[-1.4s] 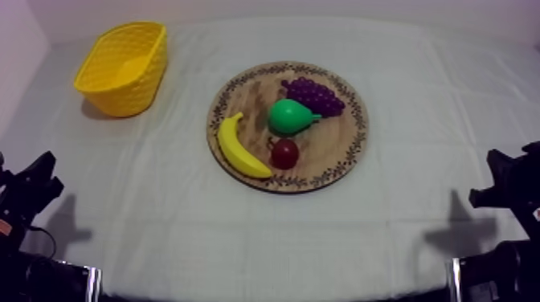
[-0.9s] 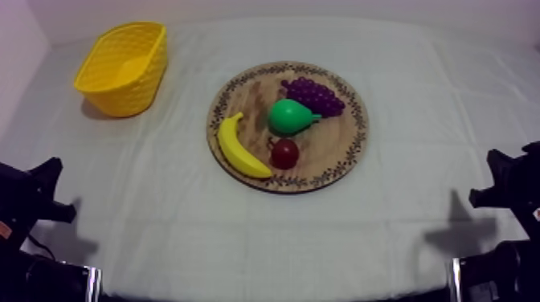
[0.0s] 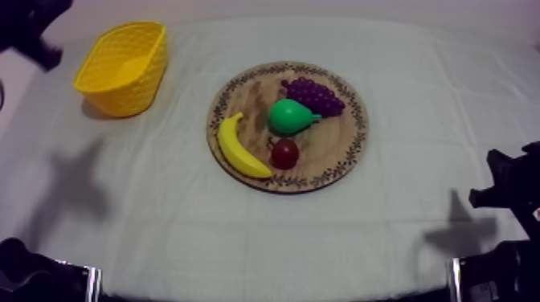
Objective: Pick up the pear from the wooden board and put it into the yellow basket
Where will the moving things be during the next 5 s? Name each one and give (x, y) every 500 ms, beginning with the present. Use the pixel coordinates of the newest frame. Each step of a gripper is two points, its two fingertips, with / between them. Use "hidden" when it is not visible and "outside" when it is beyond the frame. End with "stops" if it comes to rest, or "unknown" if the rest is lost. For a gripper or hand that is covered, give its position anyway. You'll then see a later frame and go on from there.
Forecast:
green pear: (291, 116) (291, 116) (291, 116) (291, 116) (291, 116) (293, 110) (282, 95) (255, 64) (162, 30) (121, 44) (121, 64)
robot's left gripper: (77, 6)/(77, 6) (235, 1)/(235, 1) (249, 54)/(273, 91) (253, 55)/(284, 106) (265, 73)/(293, 118) (266, 94)/(288, 128) (271, 108)/(290, 135) (233, 73)/(256, 99) (130, 29)/(159, 45) (99, 64)/(126, 74) (109, 75)/(135, 83)

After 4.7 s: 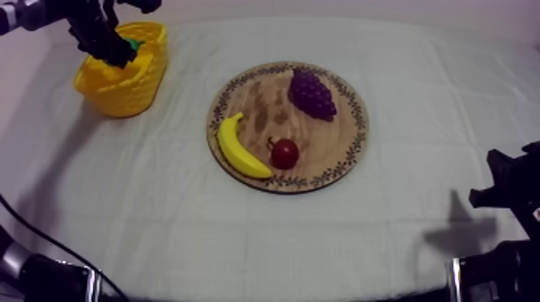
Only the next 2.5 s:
green pear: (118, 51) (122, 73) (127, 75) (132, 76) (127, 74) (123, 75)
robot's left gripper: (105, 63)/(131, 72) (105, 73)/(135, 82) (111, 59)/(115, 60) (85, 67)/(85, 68) (51, 135)/(51, 135) (49, 166)/(57, 167)

